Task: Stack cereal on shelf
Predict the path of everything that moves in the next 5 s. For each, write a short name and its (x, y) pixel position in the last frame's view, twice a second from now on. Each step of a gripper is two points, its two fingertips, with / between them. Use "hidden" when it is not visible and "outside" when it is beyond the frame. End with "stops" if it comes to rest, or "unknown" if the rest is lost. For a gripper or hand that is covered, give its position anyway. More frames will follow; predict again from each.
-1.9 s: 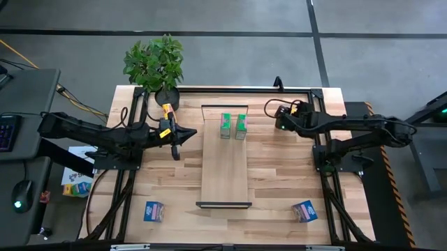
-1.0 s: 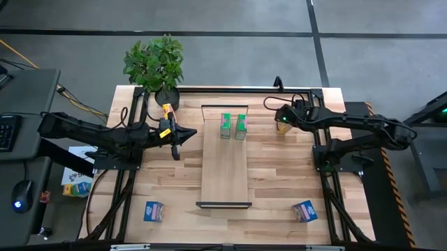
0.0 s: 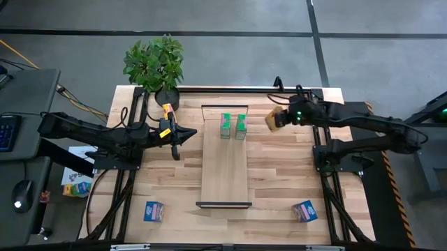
yellow cereal box: (277, 119) (262, 136) (249, 149) (244, 153) hidden hidden hidden hidden hidden hidden hidden
robot's right gripper: (277, 115)/(282, 114) (260, 155)/(263, 151) (245, 151)/(249, 147) (244, 150)/(247, 146) (239, 146)/(243, 142) (237, 148)/(241, 144) (236, 152)/(244, 144) (235, 149)/(243, 141) (235, 147)/(243, 138) (235, 145)/(242, 135) (252, 138)/(257, 131)

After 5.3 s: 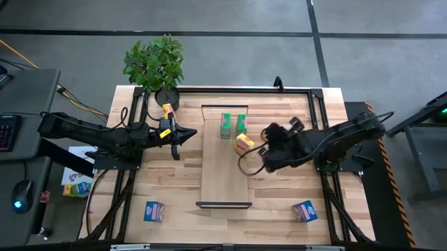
robot's right gripper: (269, 131)/(270, 131) (261, 135)/(261, 135) (249, 135)/(249, 135) (242, 136)/(242, 136) (242, 138)/(242, 138) (243, 140)/(243, 140) (242, 141)/(242, 141) (241, 139)/(241, 139) (241, 137)/(241, 137) (265, 136)/(265, 136) (257, 142)/(257, 142)

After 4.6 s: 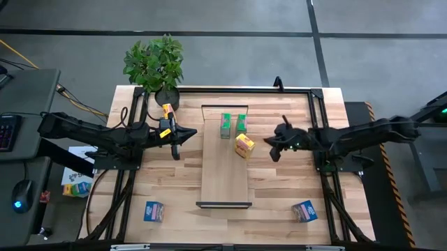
robot's right gripper: (264, 140)/(264, 140) (255, 143)/(255, 143) (253, 147)/(253, 147) (251, 150)/(251, 150) (250, 153)/(250, 153) (250, 155)/(250, 155) (249, 156)/(249, 156) (247, 160)/(247, 160) (249, 163)/(249, 163) (254, 168)/(254, 168) (261, 140)/(261, 137)

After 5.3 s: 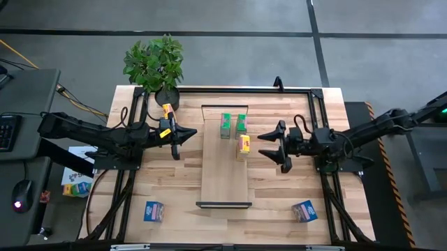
blue cereal box: (305, 211) hidden hidden hidden hidden hidden (299, 208) (282, 195) (256, 167) (249, 174) (245, 177)
robot's right gripper: (259, 149)/(258, 137) (277, 168)/(285, 157) (298, 206)/(314, 198) (300, 209)/(316, 201) (299, 211)/(314, 203) (298, 217)/(310, 209) (298, 217)/(306, 212) (284, 203)/(290, 199) (260, 174)/(266, 170) (251, 182)/(256, 177) (245, 184)/(251, 180)

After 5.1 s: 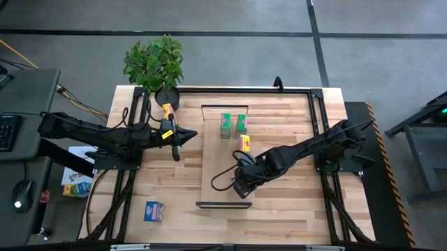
robot's right gripper: (245, 185)/(250, 181) (244, 186)/(248, 181) (240, 188)/(247, 179) (242, 194)/(247, 184) (240, 194)/(246, 184) (233, 179)/(243, 173) (228, 168)/(238, 163) (218, 182)/(222, 172) (223, 183)/(223, 183) (227, 178)/(227, 178) (229, 176)/(229, 176)

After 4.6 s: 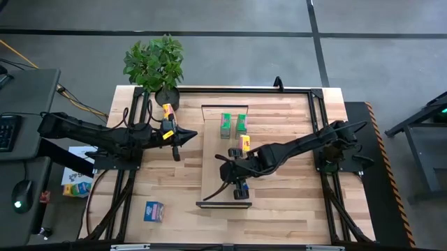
robot's left gripper: (197, 133)/(197, 133) (197, 133)/(197, 133) (197, 133)/(197, 133) (197, 133)/(197, 133) (188, 136)/(188, 136) (185, 135)/(185, 135) (187, 137)/(187, 137) (187, 138)/(188, 138) (186, 129)/(188, 137) (186, 126)/(190, 137) (172, 148)/(179, 159)
robot's right gripper: (227, 178)/(227, 178) (229, 176)/(229, 176) (230, 176)/(230, 176) (227, 173)/(227, 173) (246, 154)/(246, 154) (263, 144)/(263, 144) (269, 133)/(269, 133) stops

